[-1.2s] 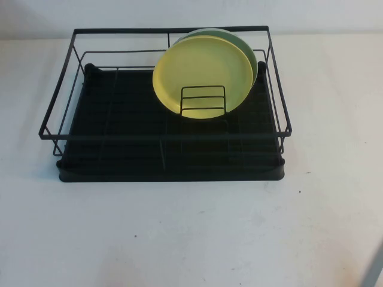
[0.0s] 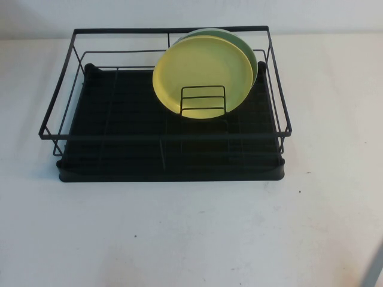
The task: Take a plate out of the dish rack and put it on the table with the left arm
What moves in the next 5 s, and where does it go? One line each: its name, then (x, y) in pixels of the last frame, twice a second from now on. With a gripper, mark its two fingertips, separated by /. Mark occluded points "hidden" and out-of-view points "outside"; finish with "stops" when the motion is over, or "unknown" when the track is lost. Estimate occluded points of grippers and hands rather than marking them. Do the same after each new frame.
yellow plate: (203, 77) (203, 77) (203, 77) (203, 77) (203, 77) (203, 77) (203, 77) (203, 77) (206, 49) (210, 13) (205, 41)
pale green plate: (211, 68) (211, 68) (211, 68) (211, 68) (211, 68) (211, 68) (211, 68) (211, 68) (211, 62) (210, 54) hidden
black wire dish rack: (169, 106) (169, 106) (169, 106) (169, 106) (169, 106) (169, 106) (169, 106) (169, 106) (173, 103) (179, 98) (179, 98)
robot's left gripper: outside outside (16, 242)/(16, 242) outside (109, 55)/(109, 55) (165, 24)/(180, 54) (195, 30)/(204, 54) (195, 37)/(205, 60) (197, 46)/(200, 53) outside outside

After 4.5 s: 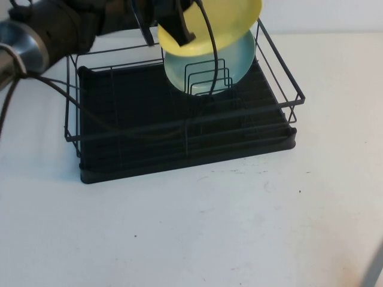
yellow plate: (210, 13) (205, 41) (196, 147) (192, 236) (196, 221) (195, 223) stops
robot's left gripper: outside outside (155, 85)/(158, 86) (152, 222)/(156, 222) (161, 204)/(165, 204) (141, 194)/(158, 197) (101, 163)/(102, 164) (51, 216)/(51, 217) (12, 238)/(13, 238) outside outside

